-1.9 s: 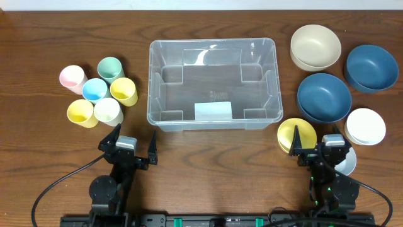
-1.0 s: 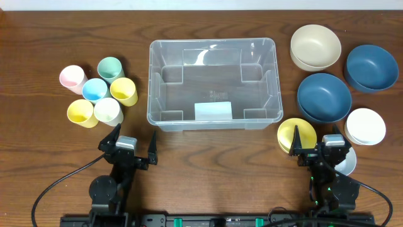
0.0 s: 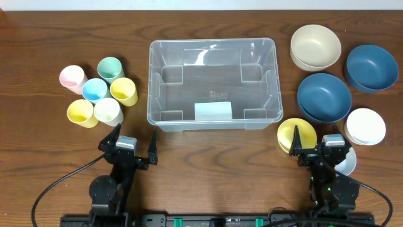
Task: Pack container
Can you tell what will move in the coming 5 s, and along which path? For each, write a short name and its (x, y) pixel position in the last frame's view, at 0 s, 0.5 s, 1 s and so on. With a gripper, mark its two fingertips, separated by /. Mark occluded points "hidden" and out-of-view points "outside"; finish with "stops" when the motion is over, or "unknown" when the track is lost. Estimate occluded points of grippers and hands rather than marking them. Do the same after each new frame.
dark blue bowl: (324, 98) (324, 98) (324, 98) (324, 98) (324, 98) (324, 98) (324, 98) (324, 98) (325, 99) (329, 91) (334, 70)
robot's right gripper: (296, 126)/(332, 125) (295, 126)/(331, 124) (280, 131)/(313, 122) (285, 109)/(319, 100) (288, 76)/(321, 69) (296, 86)/(327, 93) (298, 81)/(324, 90) (290, 85)/(311, 91) (296, 91)/(305, 94) (303, 93)/(303, 93) (314, 78)/(314, 78)

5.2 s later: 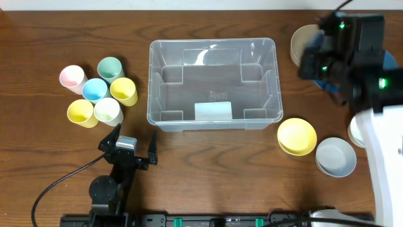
dark blue bowl: (337, 62) (250, 39) (238, 59) (241, 60) (243, 61) (245, 61) (244, 69) stops
clear plastic container: (215, 83) (215, 83) (215, 83) (215, 82) (215, 81) (217, 78) (223, 76) stops
robot's right gripper: (302, 53)/(302, 53) (217, 60)/(217, 60) (210, 77)/(210, 77) (214, 79)/(214, 79) (218, 78)/(218, 78) (224, 76)/(224, 76) (223, 78)/(231, 71) (227, 66)/(240, 58) (299, 41)/(319, 43) (318, 62)/(332, 67) (313, 61)/(322, 67)

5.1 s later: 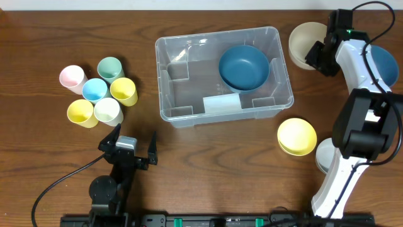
cream bowl: (312, 46) (307, 50) (313, 50) (286, 51) (258, 52) (242, 54) (241, 59) (241, 63) stops
dark blue bowl: (372, 68) (372, 68) (372, 68) (372, 68) (372, 68) (371, 68) (371, 68) (370, 69) (370, 70) (371, 74) (372, 77)
robot's right gripper: (312, 63)/(321, 68) (315, 66)/(315, 66) (337, 60)/(337, 60) (315, 12)/(315, 12) (273, 45)/(273, 45) (265, 55)/(265, 55) (257, 52)/(274, 50) (342, 26)/(365, 32) (369, 54)/(385, 62) (352, 60)/(366, 66) (349, 71)/(349, 71)

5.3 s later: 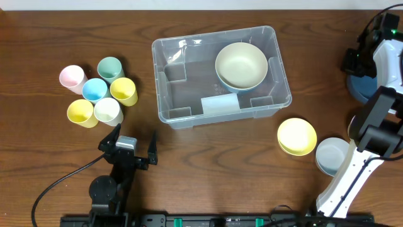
dark blue bowl: (241, 69) (241, 69) (241, 69) (241, 69) (241, 69) (241, 69) (242, 69) (243, 69) (247, 68) (251, 68) (251, 68)
cream bowl: (241, 66) (241, 66) (241, 66) (241, 66) (241, 66) (241, 66) (242, 66) (243, 66) (247, 66) (251, 66) (251, 66)
dark blue bowl: (372, 79) (319, 65) (267, 51) (245, 50) (243, 57) (241, 64) (242, 64) (244, 64) (247, 63) (251, 63) (251, 63)
clear plastic container: (220, 77) (220, 77) (220, 77) (220, 77) (220, 77) (220, 77) (222, 77) (223, 77) (226, 76) (230, 76) (230, 76)
robot's right gripper: (350, 71)/(350, 71) (300, 15)/(300, 15) (224, 49)/(224, 49) (219, 64)/(220, 64) (216, 69)/(227, 65) (242, 58)/(242, 58) (269, 55)/(269, 55) (280, 55)/(280, 55) (288, 57)/(288, 57) (286, 49)/(303, 50) (302, 77)/(326, 79)

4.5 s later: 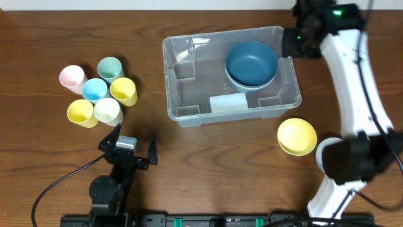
robot's right gripper: (286, 49)/(303, 50) (302, 77)/(326, 79) (286, 120)/(310, 118) (269, 133)/(286, 130) (271, 138)/(284, 136) (274, 136)/(285, 135) (310, 134)/(323, 138) (303, 137)/(313, 145) (292, 140)/(300, 148) (291, 146)/(296, 151) (291, 140)/(299, 148)

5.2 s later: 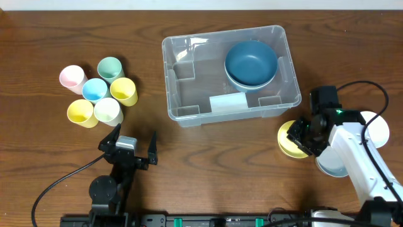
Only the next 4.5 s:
small yellow bowl: (295, 139) (294, 138) (289, 139) (278, 144) (267, 148) (254, 142) (234, 116) (210, 85) (197, 68) (199, 56)
robot's right gripper: (291, 139)/(299, 146) (291, 150)/(298, 157) (287, 155)/(293, 163) (289, 158)/(289, 158) (280, 155)/(280, 155) (273, 143)/(273, 143) (246, 117)/(246, 117) (222, 59)/(222, 59) (206, 52)/(206, 52) (215, 46)/(215, 46)

